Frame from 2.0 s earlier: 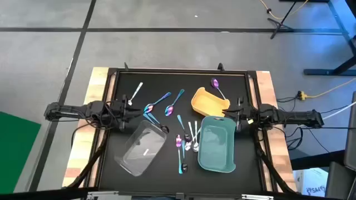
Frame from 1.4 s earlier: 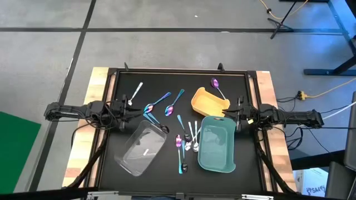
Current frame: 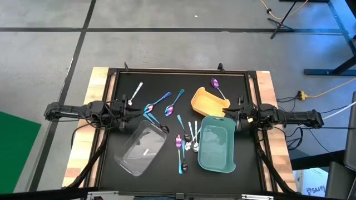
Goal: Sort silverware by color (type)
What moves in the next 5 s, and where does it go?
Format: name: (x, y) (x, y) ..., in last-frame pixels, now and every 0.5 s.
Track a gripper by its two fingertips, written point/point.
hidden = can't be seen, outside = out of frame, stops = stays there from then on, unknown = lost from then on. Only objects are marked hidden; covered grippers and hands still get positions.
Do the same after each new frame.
right gripper: (222, 109)/(222, 112) (225, 102)/(225, 107) (230, 95)/(228, 103) (229, 90)/(226, 98) (226, 87)/(221, 93) (222, 83)/(216, 88) (222, 87)/(214, 92) (222, 91)/(214, 96) (222, 93)/(214, 97) (222, 93)/(214, 97) (221, 93)/(217, 96)

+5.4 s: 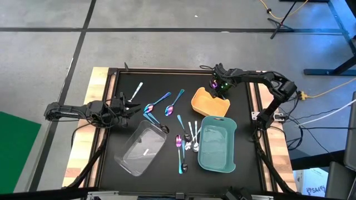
iridescent spoon with purple bowl: (220, 93) (220, 93) (222, 91) (221, 88) (220, 84) (217, 94) (213, 101) (212, 103) (211, 105) stops
left gripper: (140, 104)/(141, 109) (140, 104)/(141, 109) (140, 104)/(141, 109) (140, 104)/(141, 109) (140, 104)/(141, 109) (140, 104)/(141, 109) (140, 104)/(141, 109) (140, 104)/(141, 109) (140, 104)/(141, 109) (140, 103)/(140, 108) (137, 96)/(138, 101)
right gripper: (221, 93)/(219, 95) (221, 93)/(219, 95) (222, 91)/(220, 92) (221, 87)/(219, 89) (220, 83)/(219, 86) (216, 92)/(215, 95) (212, 100)/(212, 102) (211, 102)/(211, 104) (210, 104)/(210, 106) (210, 103)/(210, 107) (212, 100)/(212, 105)

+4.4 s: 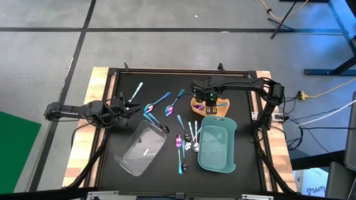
left gripper: (140, 104)/(141, 109) (137, 97)/(138, 102) (134, 91)/(136, 95) (136, 85)/(138, 88) (143, 82)/(145, 86) (143, 84)/(146, 87) (140, 87)/(143, 90) (136, 91)/(140, 93) (134, 93)/(138, 96) stops
right gripper: (210, 104)/(210, 108) (212, 101)/(212, 106) (214, 97)/(214, 103) (216, 95)/(216, 101) stops

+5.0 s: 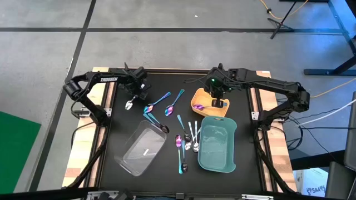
silver spoon: (135, 97) (136, 95) (138, 92) (146, 88) (158, 90) (167, 100) (168, 116) (161, 128) (153, 137) (147, 145) (144, 150)
left gripper: (135, 95)/(137, 96) (136, 93)/(138, 94) (138, 89)/(140, 91) (146, 86)/(147, 87) (159, 89)/(160, 90) (168, 98)/(170, 100) (169, 114)/(170, 115) (162, 126)/(163, 127) (154, 135)/(155, 136) (148, 143)/(149, 144) (144, 148)/(146, 149)

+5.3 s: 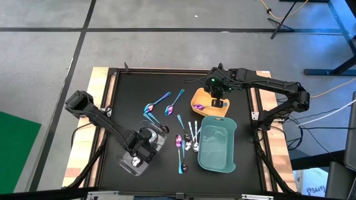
left gripper: (144, 148)/(146, 149) (144, 149)/(145, 151) (142, 149)/(146, 152) (141, 148)/(146, 152) (142, 147)/(147, 151) (142, 145)/(147, 148) (146, 140)/(151, 143) (151, 133)/(155, 137) (155, 125)/(158, 129) stops
right gripper: (216, 94)/(216, 100) (216, 94)/(216, 100) (216, 94)/(216, 100) (216, 94)/(216, 100) (216, 94)/(216, 100) (216, 94)/(216, 100) (210, 93)/(210, 99) (202, 91)/(203, 97) (190, 92)/(192, 98) (180, 95)/(183, 100) (174, 98)/(177, 103)

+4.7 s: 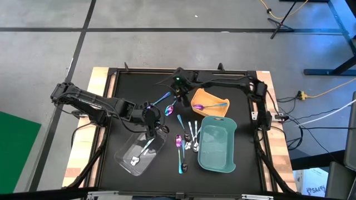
iridescent spoon with teal handle: (174, 103) (174, 103) (174, 103) (174, 103) (174, 103) (174, 103) (174, 103) (175, 101) (178, 96) (180, 90) (187, 85)
right gripper: (176, 96)/(179, 101) (173, 99)/(176, 104) (173, 101)/(176, 105) (173, 101)/(176, 105) (173, 101)/(176, 105) (173, 101)/(176, 104) (173, 101)/(176, 104) (174, 101)/(176, 102) (176, 95)/(178, 97) (179, 89)/(180, 91) (186, 84)/(187, 86)

